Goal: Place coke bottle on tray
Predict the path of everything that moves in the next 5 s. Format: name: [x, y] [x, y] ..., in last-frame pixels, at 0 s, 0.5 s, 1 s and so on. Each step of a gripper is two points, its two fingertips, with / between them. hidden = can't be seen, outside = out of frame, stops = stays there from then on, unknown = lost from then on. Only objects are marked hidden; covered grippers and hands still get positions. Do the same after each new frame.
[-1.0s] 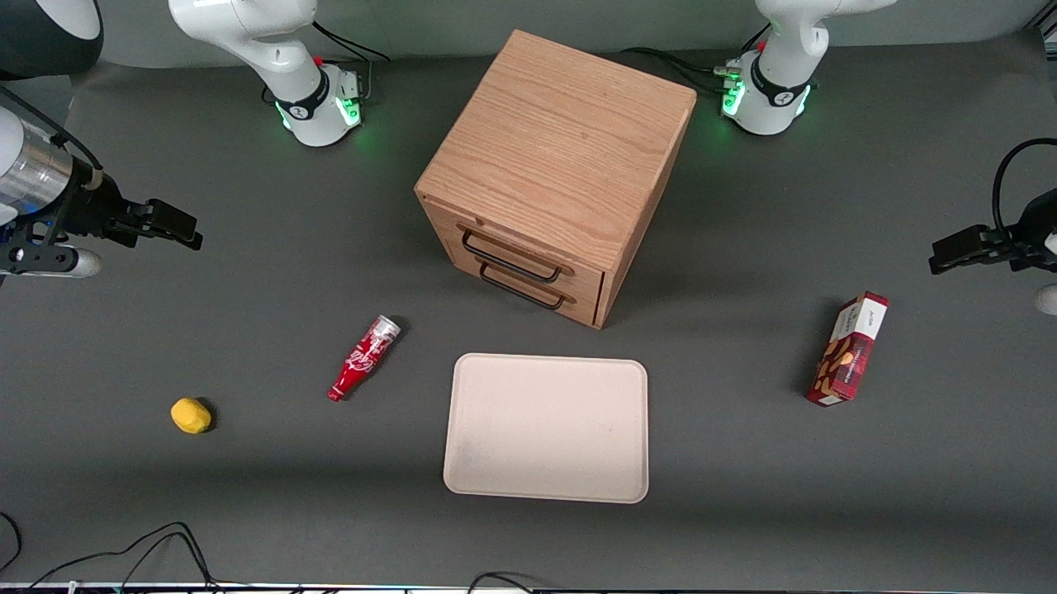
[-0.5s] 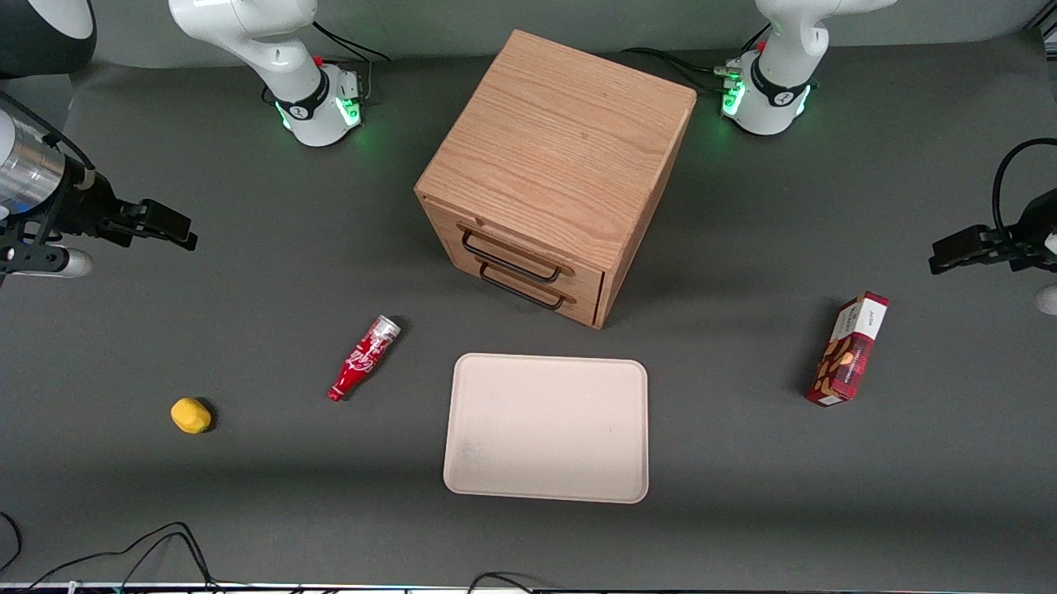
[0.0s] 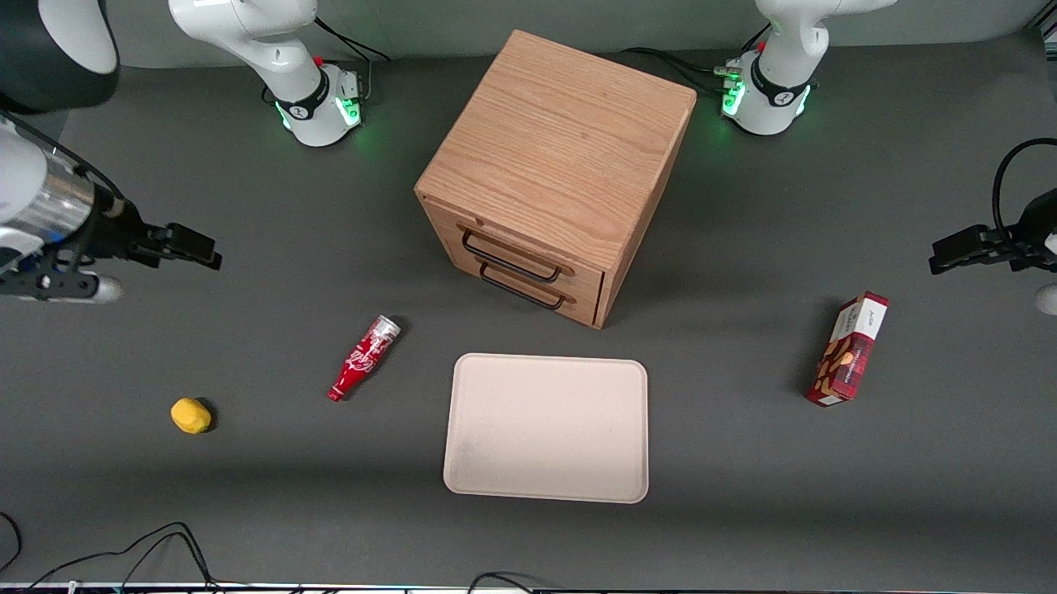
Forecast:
red coke bottle: [365, 356] [365, 356] [365, 356] [365, 356] [365, 356] [365, 357] [370, 360] [371, 361] [366, 361] [312, 338] [240, 304]
gripper: [161, 261]/[217, 263] [274, 320]/[326, 323] [305, 355]/[349, 371] [323, 354]/[362, 371] [341, 348]/[375, 369] [348, 350]/[381, 371] [358, 354]/[383, 369] [362, 356]/[382, 368] [360, 358]/[380, 370] [306, 334]/[330, 347] [223, 295]/[254, 308]

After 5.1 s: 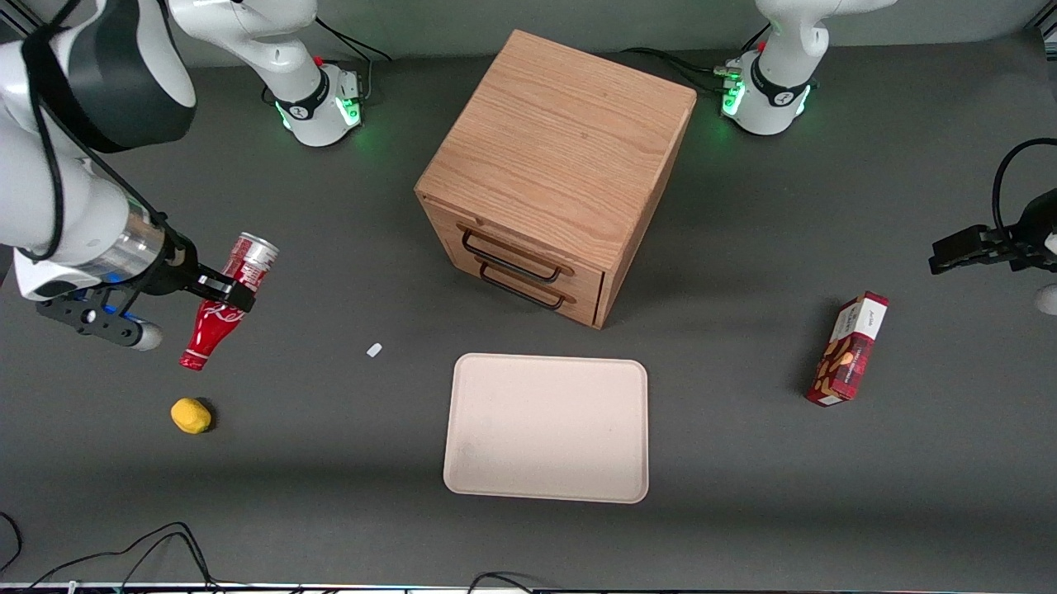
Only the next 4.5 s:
red coke bottle: [230, 299] [320, 359] [424, 401] [457, 418] [464, 422] [467, 425] [473, 426] [481, 426] [488, 426] [491, 426]
gripper: [219, 294]/[250, 306] [300, 353]/[332, 360] [410, 398]/[440, 400] [447, 415]/[475, 416] [453, 422]/[479, 423] [454, 423]/[484, 423] [449, 421]/[493, 421] [426, 427]/[473, 429] [378, 385]/[428, 388] [281, 310]/[335, 317]

